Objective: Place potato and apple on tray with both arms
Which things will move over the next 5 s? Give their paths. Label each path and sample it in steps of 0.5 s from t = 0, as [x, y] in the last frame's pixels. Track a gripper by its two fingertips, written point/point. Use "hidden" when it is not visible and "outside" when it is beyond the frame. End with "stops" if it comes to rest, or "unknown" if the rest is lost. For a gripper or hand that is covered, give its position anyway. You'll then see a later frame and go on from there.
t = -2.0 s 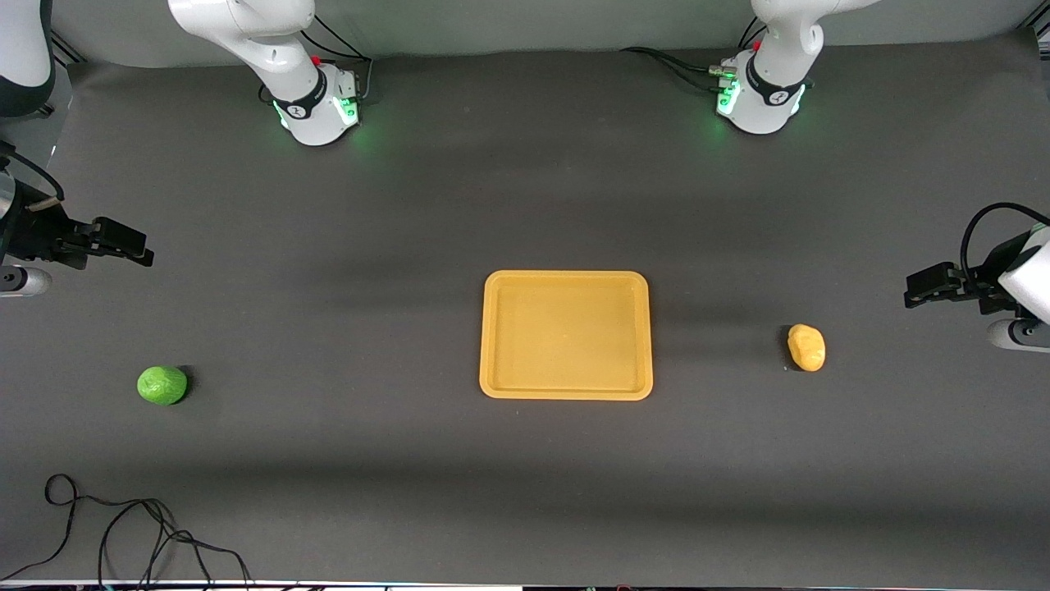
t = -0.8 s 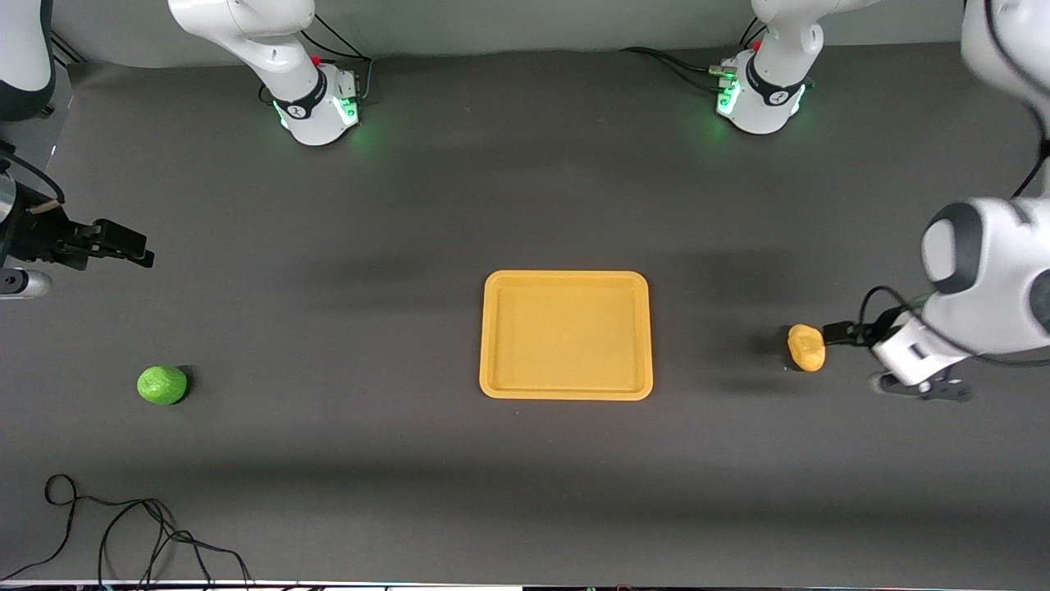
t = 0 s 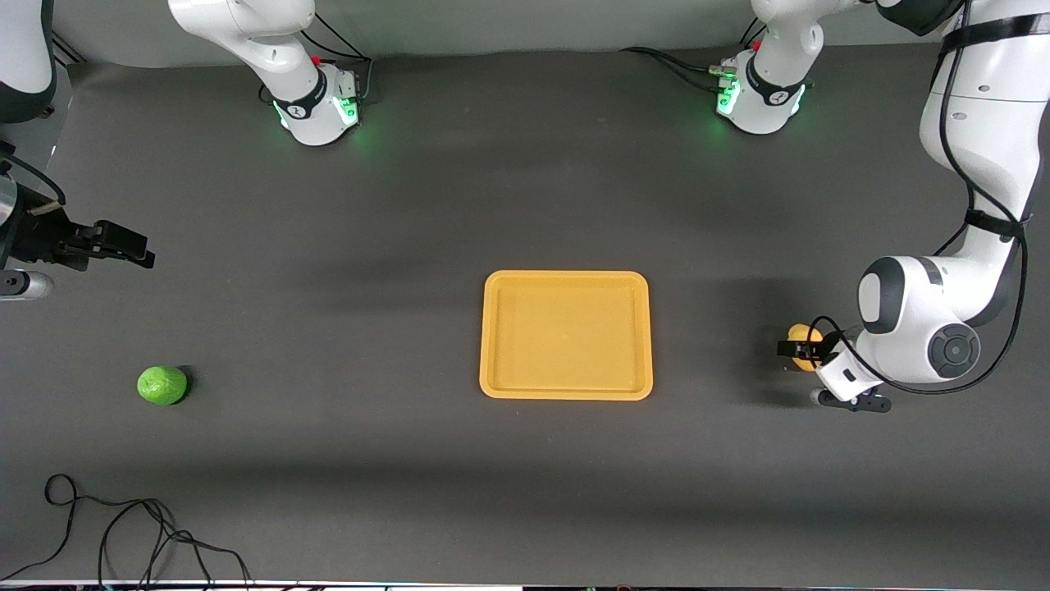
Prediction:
yellow potato: [806, 346] [804, 342] [741, 349] [668, 332] [619, 320] stops
green apple: [162, 386] [162, 386] [162, 386] [162, 386] [162, 386] [162, 386] [162, 386] [162, 386] [162, 386] [158, 388] [135, 384]
robot's left gripper: [783, 351]/[823, 355] [793, 349]/[818, 350] [731, 360]/[759, 358] [633, 332]/[660, 331] [617, 322]/[643, 322] [612, 330]/[647, 329] [711, 340]/[763, 337] [894, 306]/[956, 307] [925, 308]/[992, 310] [920, 310]/[989, 315] [911, 277]/[983, 282]
robot's right gripper: [89, 264]/[150, 262] [89, 264]/[150, 262] [88, 266]/[148, 264] [73, 268]/[132, 270] outside/[24, 308] outside/[41, 330] [76, 365]/[122, 362] [124, 379]/[165, 378] [137, 382]/[177, 381] [143, 388]/[173, 387] [112, 391]/[146, 387]

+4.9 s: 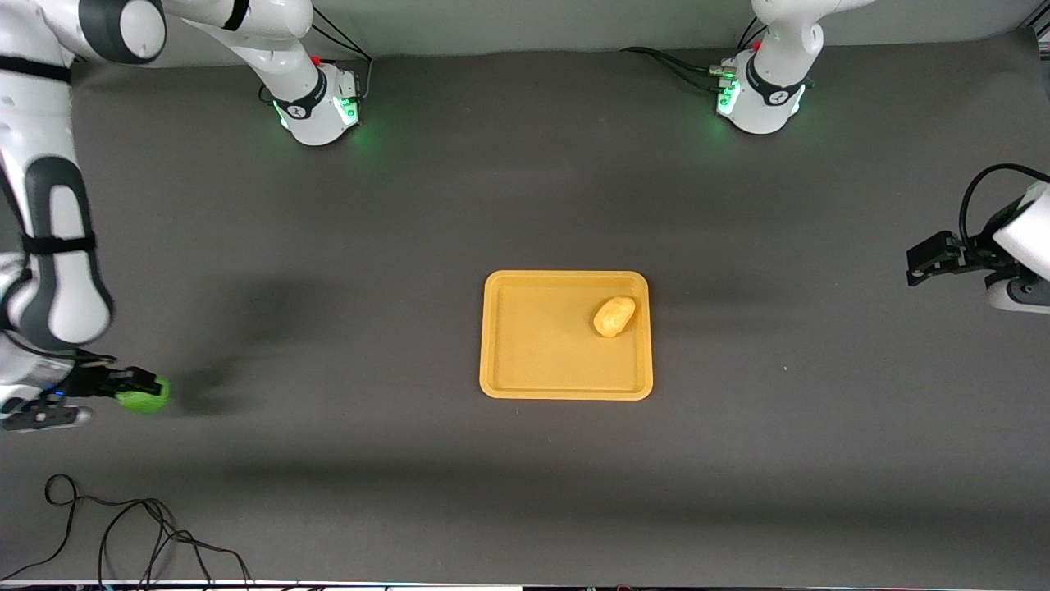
green apple: [143, 392] [79, 322] [228, 299] [434, 279] [540, 283] [567, 319] [561, 335] [558, 341] [554, 345] stops
robot's left gripper: [912, 280]/[985, 285] [899, 278]/[969, 283] [890, 280]/[958, 285] [882, 279]/[949, 285] stops
robot's right gripper: [123, 393]/[156, 389] [23, 321]/[66, 315] [197, 298]/[241, 295] [422, 278]/[465, 279] [531, 270]/[571, 271] [542, 321]/[577, 323] [538, 338]/[570, 340] [537, 342]/[570, 345] [533, 345]/[567, 348] [524, 334]/[572, 339] [445, 261]/[505, 270]

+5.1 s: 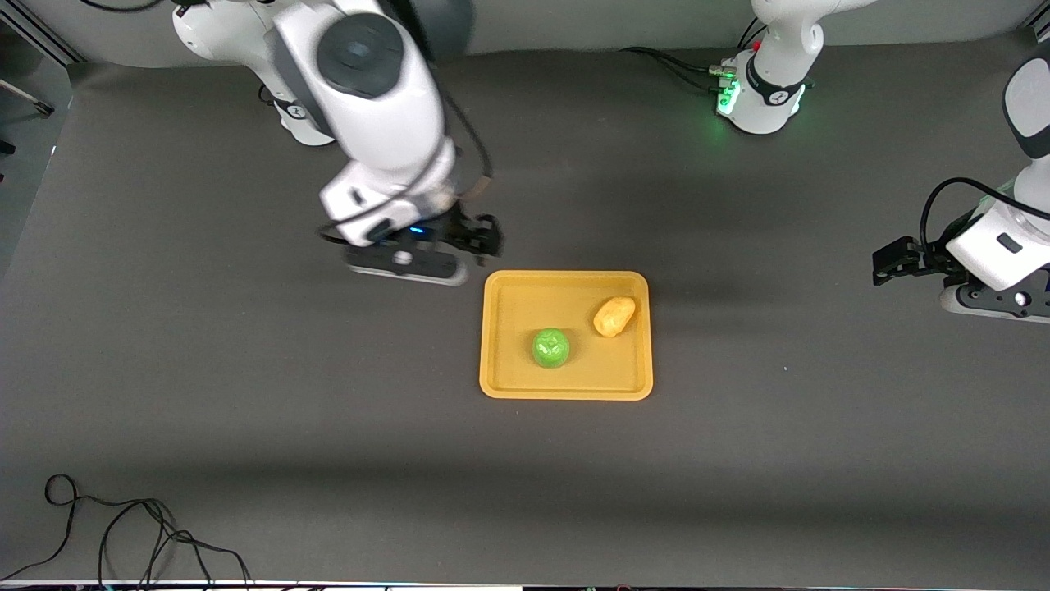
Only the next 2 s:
robot's right gripper: [416, 252]/[478, 261] [225, 249]/[287, 256] [115, 257]/[172, 263] [88, 258]/[144, 265] [88, 259]/[145, 265]

